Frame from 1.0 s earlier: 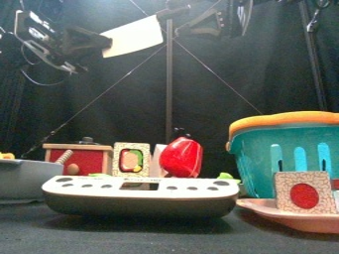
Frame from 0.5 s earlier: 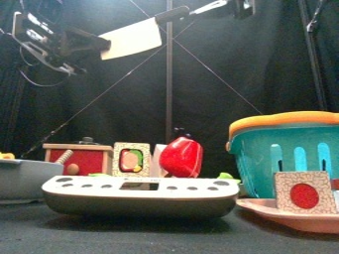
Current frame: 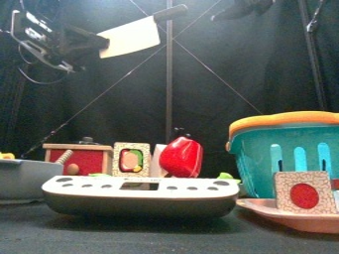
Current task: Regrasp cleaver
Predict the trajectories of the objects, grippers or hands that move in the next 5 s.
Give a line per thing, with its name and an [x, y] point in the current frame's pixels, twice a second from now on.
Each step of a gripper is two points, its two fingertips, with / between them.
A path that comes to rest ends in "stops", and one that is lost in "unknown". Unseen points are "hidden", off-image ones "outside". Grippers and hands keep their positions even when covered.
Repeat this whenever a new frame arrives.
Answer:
toy cleaver with black handle: [137, 32] [137, 32] [136, 34] [136, 36] [134, 38] [130, 45] [130, 55] [130, 70] [129, 78] [127, 81] [125, 84]
left gripper: [109, 43]/[107, 41] [109, 43]/[107, 41] [109, 45]/[107, 42] [109, 46]/[106, 43] [108, 48]/[106, 45] [105, 51]/[103, 49] [106, 58]/[104, 56] [107, 71]/[105, 68] [105, 77]/[103, 74] [102, 78]/[101, 76] [99, 80]/[98, 77]
right gripper: [211, 19]/[204, 0] [204, 33]/[195, 1] [197, 42]/[193, 11] [189, 50]/[192, 20] [178, 50]/[180, 20] [178, 53]/[179, 23] [169, 63]/[167, 35] [160, 75]/[155, 50] [156, 81]/[151, 61] [154, 84]/[151, 70] [153, 87]/[150, 80]

